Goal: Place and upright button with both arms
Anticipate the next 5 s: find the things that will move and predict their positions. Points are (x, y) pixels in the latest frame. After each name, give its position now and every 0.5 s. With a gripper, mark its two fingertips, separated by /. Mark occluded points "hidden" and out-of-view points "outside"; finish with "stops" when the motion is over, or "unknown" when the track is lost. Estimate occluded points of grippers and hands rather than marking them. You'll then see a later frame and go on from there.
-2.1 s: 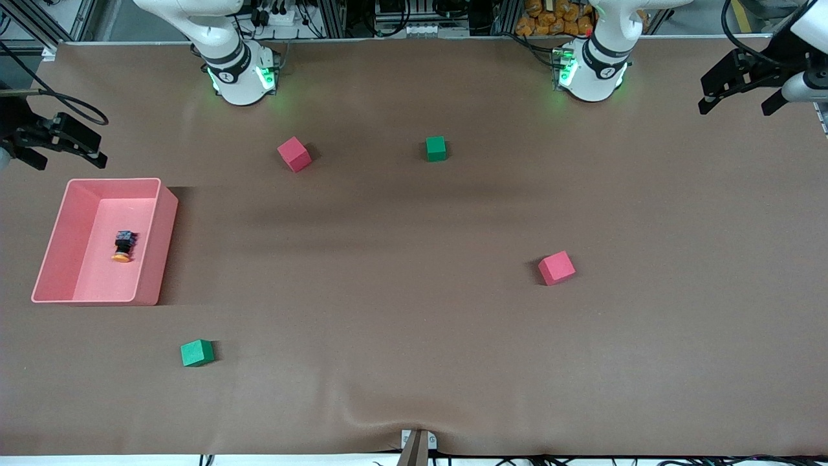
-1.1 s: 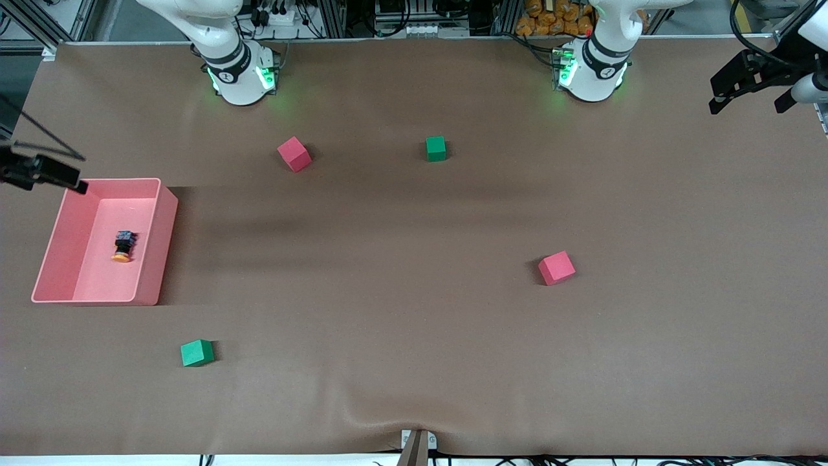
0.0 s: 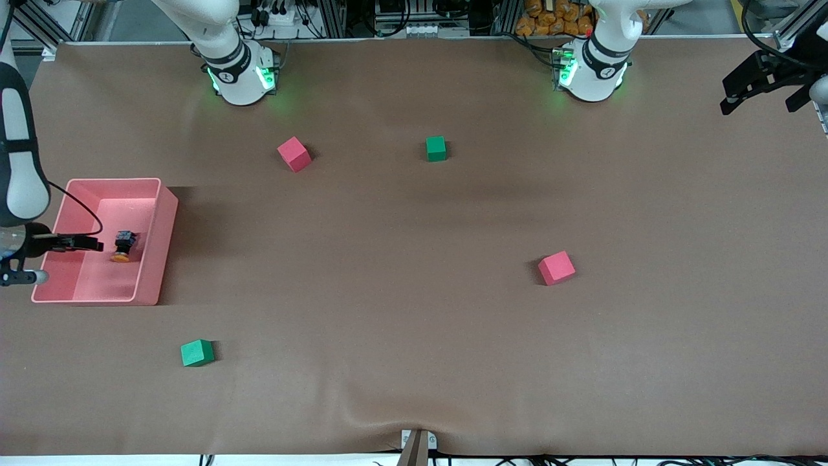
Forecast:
black push button with orange cap: (124, 246) (124, 246) (123, 246) (123, 246) (117, 246) (106, 246) (113, 247) (211, 248) (369, 246) (429, 241) (440, 239)
robot's left gripper: (725, 111)/(786, 107) (725, 111)/(786, 108) (721, 115)/(781, 111) (720, 116)/(780, 113) (716, 116)/(776, 113) (715, 118)/(774, 115) (707, 125)/(766, 123) (698, 130)/(756, 129) (676, 154)/(729, 153) (652, 168)/(700, 168) (623, 181)/(667, 182)
robot's right gripper: (65, 247)/(100, 247) (92, 250)/(125, 248) (98, 249)/(128, 248) (106, 250)/(130, 248) (113, 250)/(123, 249) (103, 253)/(114, 252) (90, 251)/(102, 249) (215, 259)/(228, 260) (370, 253)/(382, 254) (432, 245)/(443, 245) (430, 248)/(452, 247)

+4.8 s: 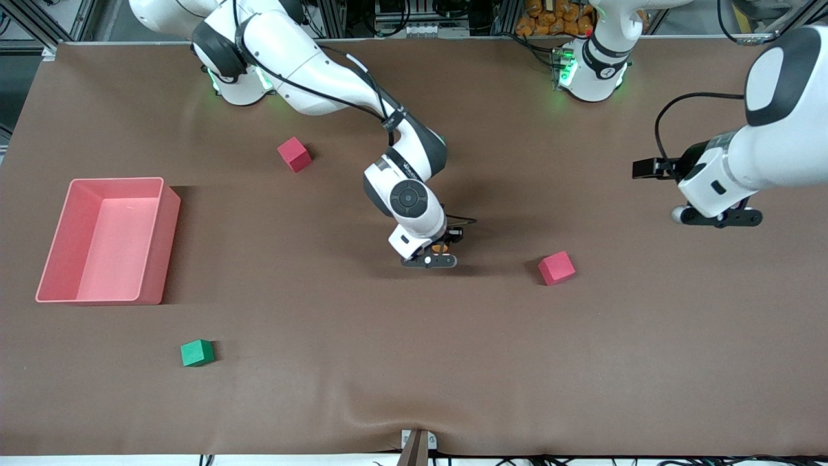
robot's left gripper: (635, 175)/(680, 176) (600, 179)/(644, 180) (559, 180)/(603, 185) (506, 206)/(547, 215) (452, 226)/(488, 238) (436, 231)/(470, 244) (427, 231)/(458, 242) (427, 231)/(454, 240) (426, 230)/(451, 239) stops
robot's right gripper: (434, 243)/(448, 242) (420, 252)/(454, 252) (365, 275)/(402, 281) (227, 300)/(265, 311) (122, 271)/(163, 284) (84, 201)/(129, 213) (78, 184)/(128, 190) (84, 175)/(134, 180) (72, 171)/(122, 174) (62, 162)/(113, 166) (63, 157)/(115, 160)

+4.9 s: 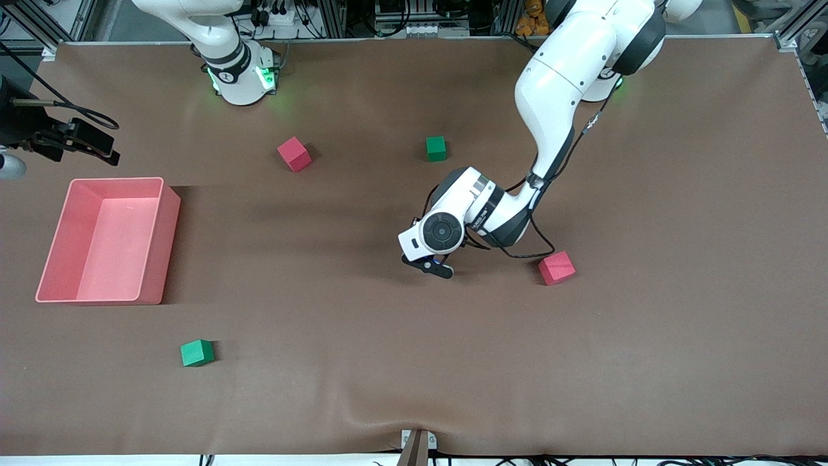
black push button with orange cap: hidden hidden (438, 251) (420, 255) (403, 260) (400, 264) stops
robot's left gripper: (428, 229)/(447, 236) (431, 231)/(445, 236) (424, 238)/(440, 241) (397, 253)/(414, 252) (388, 256)/(404, 253) (389, 265)/(404, 261) (388, 272)/(405, 269) (387, 269)/(403, 268) (391, 271)/(406, 269) (388, 269)/(410, 268) (370, 242)/(402, 236)

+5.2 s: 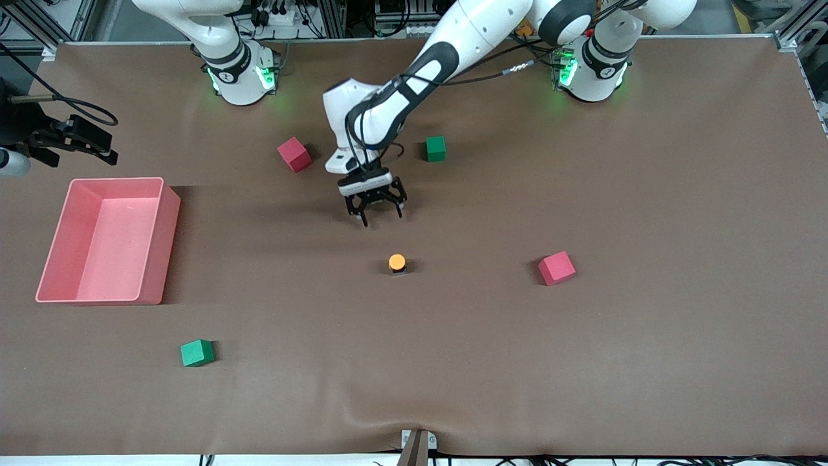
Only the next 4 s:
robot's left gripper: (368, 226)/(400, 218) (358, 196)/(393, 185) (427, 190)/(473, 178) (574, 186)/(630, 182) (671, 179)/(731, 173) (708, 167)/(768, 163) (703, 147)/(762, 144) (698, 142)/(754, 139) (699, 138)/(755, 135)

